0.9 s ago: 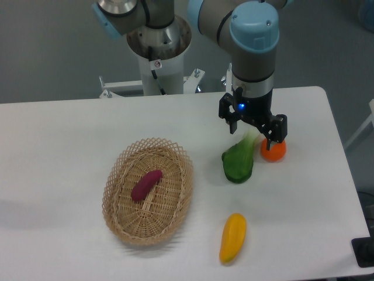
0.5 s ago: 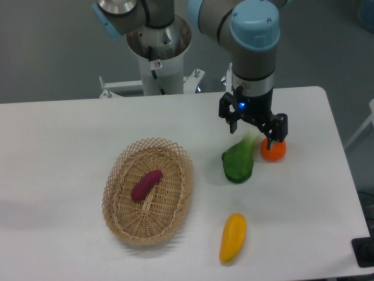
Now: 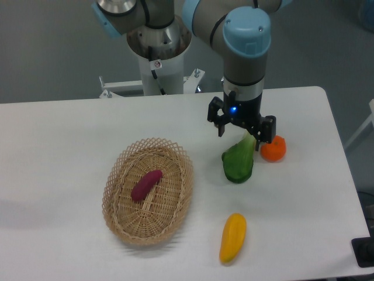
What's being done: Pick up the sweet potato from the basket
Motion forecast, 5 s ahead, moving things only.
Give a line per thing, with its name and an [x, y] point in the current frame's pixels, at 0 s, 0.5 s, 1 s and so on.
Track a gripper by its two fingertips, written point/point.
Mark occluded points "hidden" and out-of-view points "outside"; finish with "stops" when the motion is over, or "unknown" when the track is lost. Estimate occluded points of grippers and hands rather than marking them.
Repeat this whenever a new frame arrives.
purple sweet potato: [146, 185] [146, 185] [146, 185] [146, 185] [146, 185] [146, 185] [144, 186] [143, 186] [146, 189] [171, 196] [232, 191]
gripper: [255, 148]/[222, 134] [220, 166]/[184, 159] [181, 184]/[150, 172] [162, 183]/[135, 170] [158, 185]/[131, 170] [158, 187]/[132, 173] [156, 188]/[132, 175] [151, 186]/[140, 180] [150, 186]/[141, 182] [173, 196]/[163, 191] [240, 190]/[228, 186]

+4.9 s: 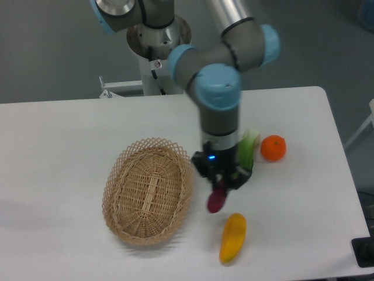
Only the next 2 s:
purple sweet potato: [219, 197] [278, 173] [284, 171] [289, 169] [290, 168]
gripper: [224, 195]/[213, 190] [288, 169]/[276, 164] [300, 165]/[288, 160] stops

